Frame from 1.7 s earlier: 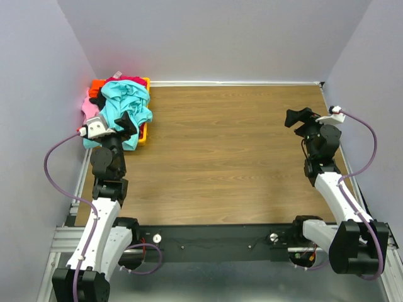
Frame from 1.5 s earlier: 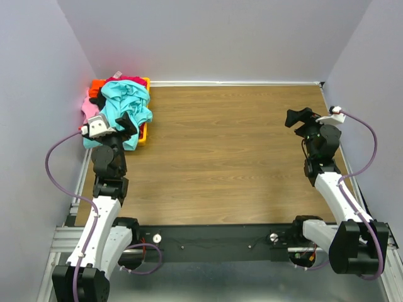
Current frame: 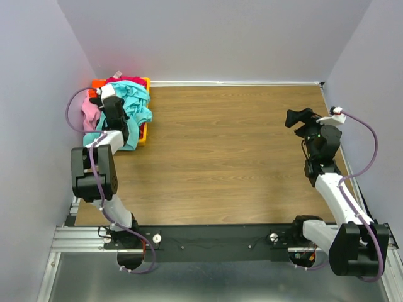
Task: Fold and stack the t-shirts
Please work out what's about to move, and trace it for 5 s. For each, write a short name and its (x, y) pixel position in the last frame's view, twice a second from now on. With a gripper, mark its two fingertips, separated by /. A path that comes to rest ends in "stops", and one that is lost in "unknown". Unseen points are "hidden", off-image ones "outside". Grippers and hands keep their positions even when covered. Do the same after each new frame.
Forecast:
turquoise t-shirt: (123, 113) (153, 118) (190, 131) (218, 146) (218, 145) (219, 145) (219, 145) (219, 145) (219, 145) (219, 145) (216, 147)
robot's left gripper: (116, 112)/(116, 112) (132, 81)/(132, 81) (197, 91)/(202, 95) (189, 114)/(205, 119) (193, 140)/(203, 143) (192, 144)/(202, 146) (200, 150)/(209, 152) (200, 152)/(207, 154) (198, 155)/(205, 158) (197, 155)/(205, 157) (198, 149)/(198, 149)
robot's right gripper: (290, 110)/(306, 118) (288, 112)/(304, 120) (288, 112)/(304, 120) (278, 114)/(293, 121) (272, 115)/(286, 122) (271, 116)/(285, 122) (271, 115)/(285, 121) (270, 116)/(284, 122) (270, 116)/(284, 122) (270, 116)/(284, 122) (266, 114)/(280, 119)

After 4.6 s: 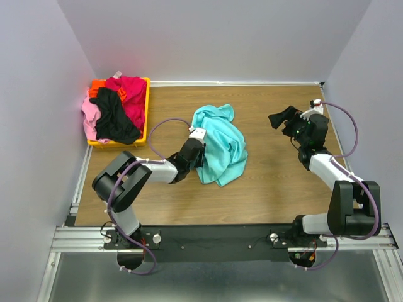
turquoise t-shirt: (219, 145) (215, 148) (212, 151) (208, 154) (207, 155) (207, 156) (212, 135) (211, 130) (211, 146) (212, 153) (212, 153)
robot's left gripper: (198, 155)/(203, 156) (197, 146)/(197, 146) (178, 137)/(178, 137) (168, 141)/(168, 141) (170, 143)/(170, 143) (172, 145)/(172, 145) (161, 133)/(161, 133) (141, 108)/(141, 108) (151, 120)/(151, 120) (160, 122)/(160, 122) (160, 121)/(160, 121)
robot's right gripper: (270, 116)/(284, 122) (261, 114)/(274, 118) (232, 115)/(244, 118) (218, 112)/(229, 115) (203, 112)/(215, 114) (205, 113)/(205, 113) (232, 76)/(232, 76) (265, 68)/(265, 68) (249, 123)/(263, 124) (245, 151)/(258, 154) (251, 171)/(265, 177)

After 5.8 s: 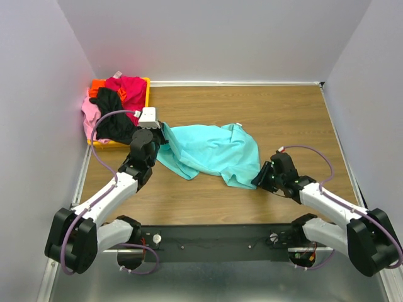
turquoise t-shirt: (212, 153) (210, 147) (209, 123) (228, 109) (247, 127) (239, 113) (232, 99) (241, 118) (247, 139) (245, 142) (246, 143)
robot's left gripper: (162, 123)/(162, 123) (162, 115)/(162, 115) (144, 86)/(144, 86) (129, 71)/(129, 71) (178, 105)/(178, 105) (169, 78)/(169, 78) (142, 79)/(142, 79) (121, 92)/(121, 92) (156, 75)/(156, 75) (156, 62)/(177, 64) (172, 90)/(191, 93)
robot's right gripper: (252, 182)/(256, 184) (256, 148)/(256, 148) (292, 71)/(292, 71) (343, 31)/(343, 31) (307, 72)/(307, 72) (304, 42)/(304, 42) (319, 43)/(319, 43) (377, 40)/(377, 40) (316, 34)/(316, 34) (271, 59)/(289, 65) (266, 91)/(284, 98)

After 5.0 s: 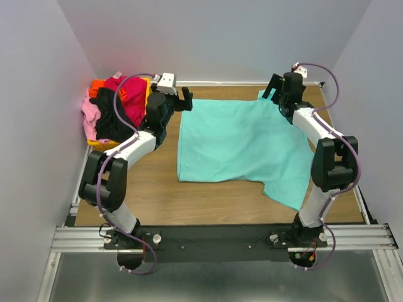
turquoise t-shirt: (246, 143) (246, 143) (246, 143) (242, 142) (236, 139) stops
robot's left gripper: (172, 90)/(191, 93) (189, 113)/(205, 116) (185, 128)/(202, 128) (182, 132)/(199, 132) (175, 129)/(192, 128) (174, 127)/(191, 127) (174, 153)/(193, 151) (169, 176)/(183, 169) (165, 180)/(177, 172) (166, 177)/(174, 172) (171, 173)/(171, 173)
robot's right gripper: (266, 92)/(284, 99) (260, 115)/(276, 123) (254, 122)/(269, 130) (247, 120)/(262, 127) (241, 119)/(256, 125) (239, 119)/(253, 125) (243, 115)/(258, 119) (243, 117)/(258, 121) (243, 117)/(259, 122) (243, 119)/(258, 124) (240, 124)/(255, 129)

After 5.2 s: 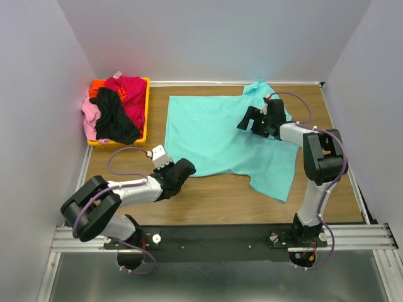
turquoise t-shirt: (234, 138) (231, 131) stops
robot's left gripper: (172, 169)/(172, 169) (169, 152)/(169, 152) (176, 146)/(176, 146) (180, 147)/(180, 147) (178, 143)/(178, 143) (175, 143)/(175, 143) (173, 144)/(173, 144) (171, 143)/(171, 143) (171, 143)/(171, 143) (169, 143)/(169, 143) (167, 148)/(167, 148)
robot's right gripper: (238, 127)/(252, 132) (234, 120)/(248, 125) (239, 122)/(254, 128) (260, 150)/(278, 158) (264, 174)/(283, 183) (266, 176)/(284, 187) (271, 181)/(284, 191) (277, 183)/(282, 188) (279, 184)/(279, 184) (281, 176)/(281, 176) (285, 172)/(285, 172)

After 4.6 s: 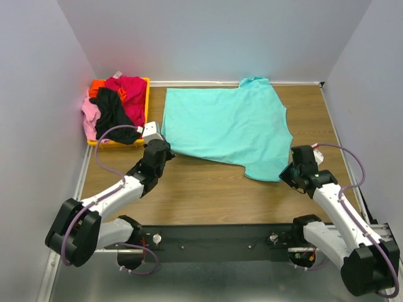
turquoise t-shirt: (230, 127) (229, 131) (228, 128) (226, 124) (225, 121) stops
robot's left gripper: (168, 143)/(168, 143) (167, 149)/(167, 149) (169, 146)/(169, 146) (162, 136)/(162, 136) (159, 133)/(159, 133) (160, 129)/(160, 129) (152, 127)/(167, 122) (155, 123)/(173, 119) (167, 124)/(185, 122) (171, 133)/(188, 131) (172, 138)/(189, 136)
robot's right gripper: (282, 176)/(282, 176) (285, 172)/(285, 172) (285, 155)/(285, 155) (279, 129)/(279, 129) (271, 112)/(271, 112) (265, 108)/(265, 108) (256, 101)/(267, 106) (256, 112)/(270, 118) (256, 125)/(269, 131) (266, 135)/(279, 142) (272, 137)/(284, 144)

